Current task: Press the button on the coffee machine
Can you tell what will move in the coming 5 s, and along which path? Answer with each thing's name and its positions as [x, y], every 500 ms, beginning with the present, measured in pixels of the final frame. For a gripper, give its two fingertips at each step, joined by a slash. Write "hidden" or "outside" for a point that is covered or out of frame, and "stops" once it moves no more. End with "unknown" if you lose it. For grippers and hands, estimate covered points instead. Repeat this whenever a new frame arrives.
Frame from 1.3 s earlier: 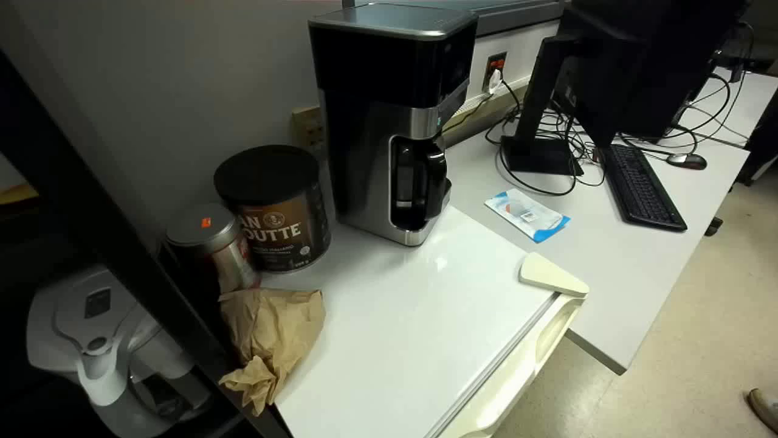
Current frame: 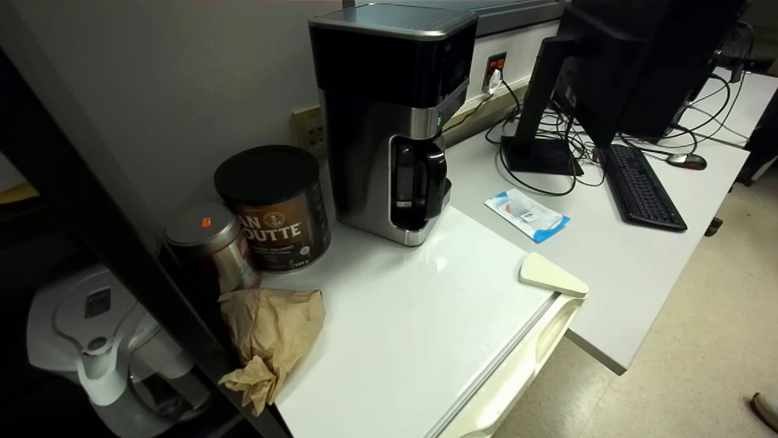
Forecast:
gripper: outside outside outside [594, 6]/[594, 6] [555, 35]/[554, 36] [532, 61]/[532, 61] [504, 73]/[504, 73] [485, 81]/[485, 81] [474, 86]/[474, 87] stops

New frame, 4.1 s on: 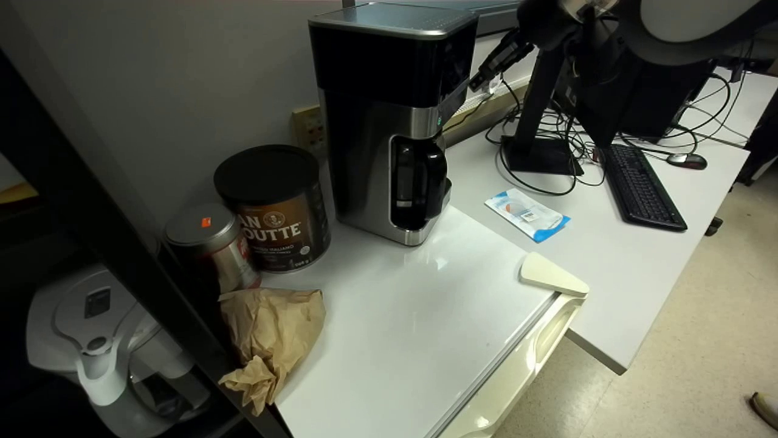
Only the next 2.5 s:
gripper: [472, 86]/[472, 87] [470, 86]/[470, 86] [469, 86]/[469, 86] [469, 69]/[468, 69] [491, 63]/[491, 63] [520, 56]/[520, 56]

